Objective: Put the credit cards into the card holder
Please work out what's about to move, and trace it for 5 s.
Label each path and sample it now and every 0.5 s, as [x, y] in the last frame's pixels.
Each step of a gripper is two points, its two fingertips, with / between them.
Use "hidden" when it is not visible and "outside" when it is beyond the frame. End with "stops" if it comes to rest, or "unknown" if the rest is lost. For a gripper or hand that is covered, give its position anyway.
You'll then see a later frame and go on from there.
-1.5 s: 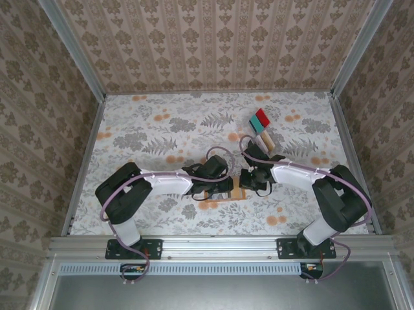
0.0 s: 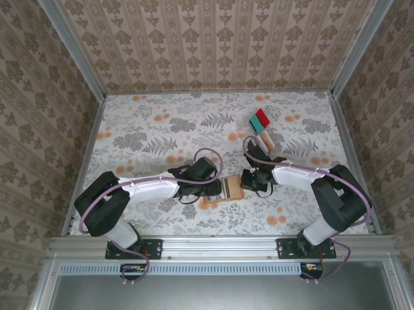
robot's left gripper: [209, 189]/[218, 188] [200, 190]/[211, 190] [195, 186]/[209, 184] [199, 189]/[212, 186] [199, 189]/[213, 186] [200, 189]/[211, 186] [206, 180]/[215, 177] [226, 180]/[235, 177] [227, 182]/[235, 180] [229, 183]/[232, 182] [229, 183]/[230, 183]
robot's right gripper: [244, 187]/[245, 187] [242, 188]/[243, 188] [242, 188]/[243, 188] [241, 188]/[243, 188] [241, 188]/[243, 188] [241, 188]/[243, 188] [241, 188]/[243, 188] [238, 188]/[240, 189] [243, 187]/[246, 188] [240, 183]/[241, 184] [236, 187]/[237, 187]

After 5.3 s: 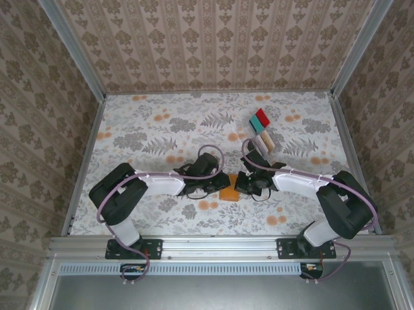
robot's left gripper: [227, 184]/[229, 183] [216, 184]/[225, 182] [216, 188]/[224, 186] [218, 189]/[225, 187] stops
robot's right gripper: [237, 190]/[237, 190] [235, 189]/[236, 189] [235, 189]/[236, 189] [237, 183]/[243, 185] [244, 183]/[251, 185] [244, 186]/[248, 186] [246, 187]/[247, 187] [241, 185]/[241, 185] [234, 187]/[235, 187] [232, 187]/[232, 187] [231, 187]/[231, 187]

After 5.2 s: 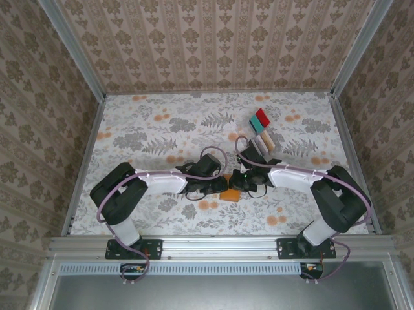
robot's right gripper: [230, 187]/[232, 187] [236, 179]/[239, 180] [239, 186]/[240, 186] [237, 186]/[238, 187] [237, 187]/[238, 187] [235, 187]/[236, 187] [235, 188]/[236, 188] [234, 188]/[236, 188] [234, 188]/[236, 188] [237, 189]/[239, 189] [234, 186]/[237, 187]

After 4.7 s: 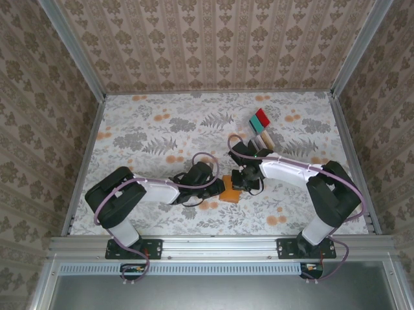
robot's left gripper: [220, 189]/[223, 188] [220, 189]/[223, 188] [219, 189]/[224, 188] [220, 189]/[224, 188] [220, 189]/[224, 187] [219, 189]/[224, 187] [220, 189]/[224, 187] [220, 189]/[224, 187] [220, 189]/[224, 187] [220, 189]/[224, 188] [223, 195]/[228, 195]
robot's right gripper: [237, 189]/[239, 189] [232, 186]/[234, 186] [232, 186]/[235, 187] [230, 184]/[237, 185] [233, 187]/[237, 187] [235, 185]/[235, 185] [232, 185]/[232, 185] [231, 186]/[232, 186] [231, 186]/[231, 186] [230, 184]/[232, 186] [257, 177]/[264, 180]

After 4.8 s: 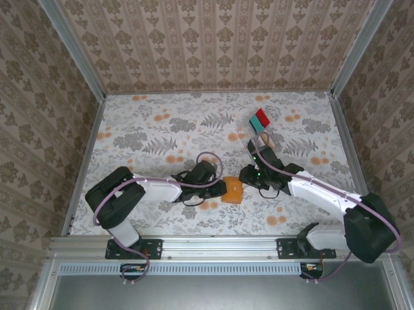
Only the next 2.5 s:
robot's left gripper: [220, 191]/[225, 190] [215, 187]/[223, 187] [143, 163]/[167, 157] [112, 159]/[136, 152] [122, 150]/[145, 149] [118, 149]/[141, 146]
robot's right gripper: [241, 177]/[247, 179] [284, 163]/[302, 169] [293, 161]/[314, 166] [286, 146]/[307, 149] stops

